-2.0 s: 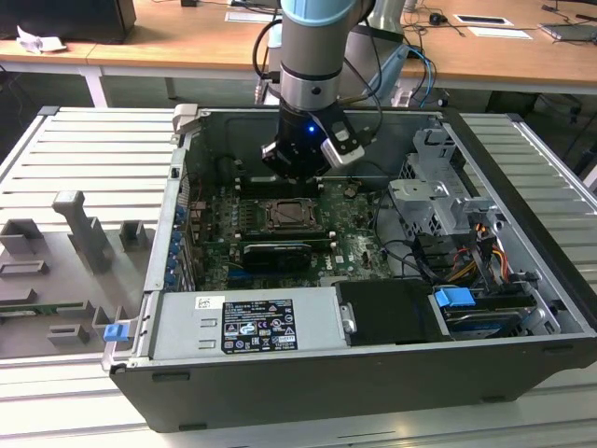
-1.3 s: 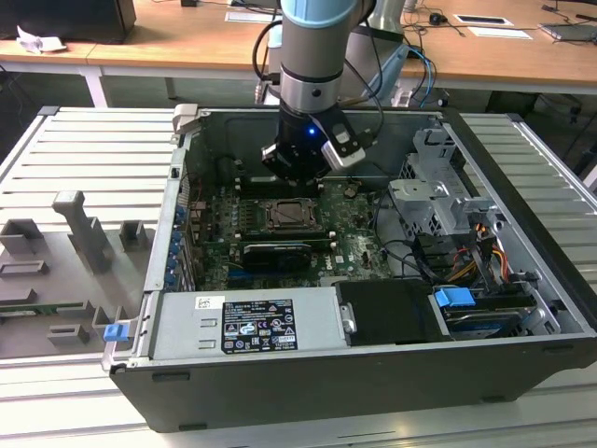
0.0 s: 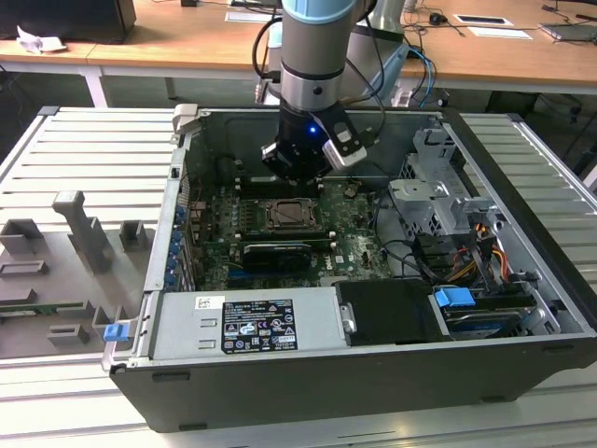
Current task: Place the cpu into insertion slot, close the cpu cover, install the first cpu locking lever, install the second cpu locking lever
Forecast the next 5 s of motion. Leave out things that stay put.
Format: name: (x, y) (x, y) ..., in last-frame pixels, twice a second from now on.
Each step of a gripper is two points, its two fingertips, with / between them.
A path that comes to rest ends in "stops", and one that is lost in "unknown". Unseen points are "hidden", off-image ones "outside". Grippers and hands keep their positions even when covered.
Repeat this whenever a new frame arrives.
gripper: (300, 197)/(300, 197) (301, 196)/(300, 196) (301, 202)/(301, 202) (303, 210)/(302, 210) (303, 211)/(302, 211) (303, 215)/(303, 215) (303, 217)/(303, 217) (304, 220)/(303, 220) (292, 222)/(292, 223) (284, 224)/(284, 224) (283, 227)/(283, 227)

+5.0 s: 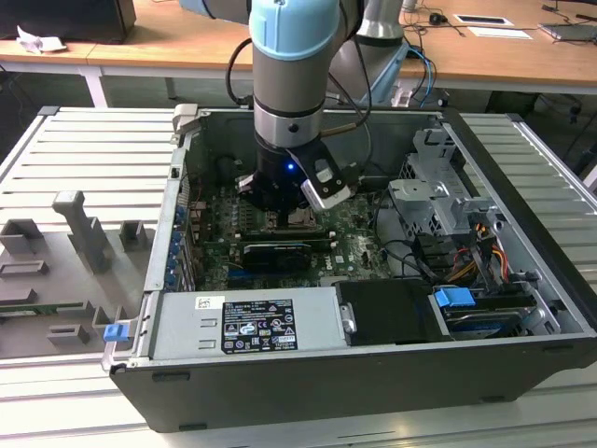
gripper: (283, 227)/(283, 227) (280, 228)/(280, 229) (276, 230)/(276, 230) (273, 230)/(273, 230) (272, 228)/(271, 228) (267, 228)/(267, 228) (266, 228)/(266, 228) (266, 227)/(265, 227) (266, 219)/(265, 219) (266, 204)/(265, 204) (266, 195)/(265, 195)

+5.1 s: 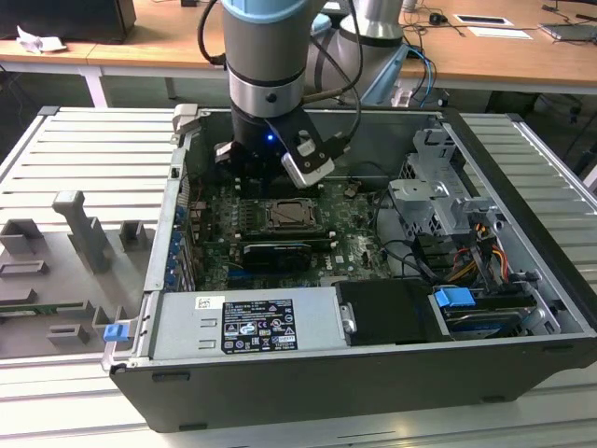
gripper: (266, 194)/(266, 194) (280, 194)/(279, 194) (284, 202)/(284, 202) (285, 208)/(284, 208) (286, 209)/(285, 209) (287, 213)/(286, 213) (287, 218)/(286, 218) (281, 221)/(281, 221) (278, 227)/(278, 227) (278, 228)/(277, 228) (273, 230)/(273, 230)

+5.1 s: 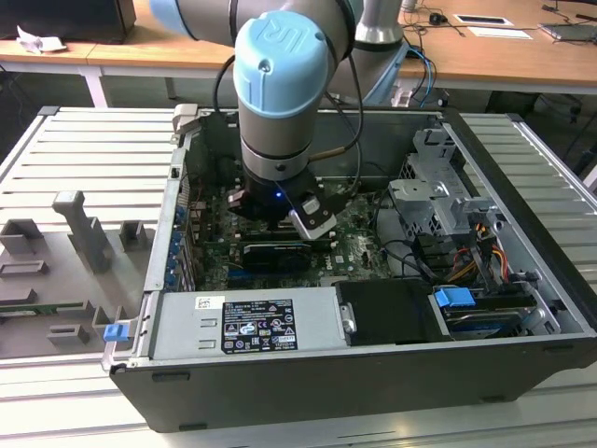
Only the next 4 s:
gripper: (273, 230)/(272, 230) (270, 231)/(270, 231) (267, 232)/(267, 232) (264, 233)/(264, 233) (264, 231)/(264, 231) (264, 226)/(264, 226) stops

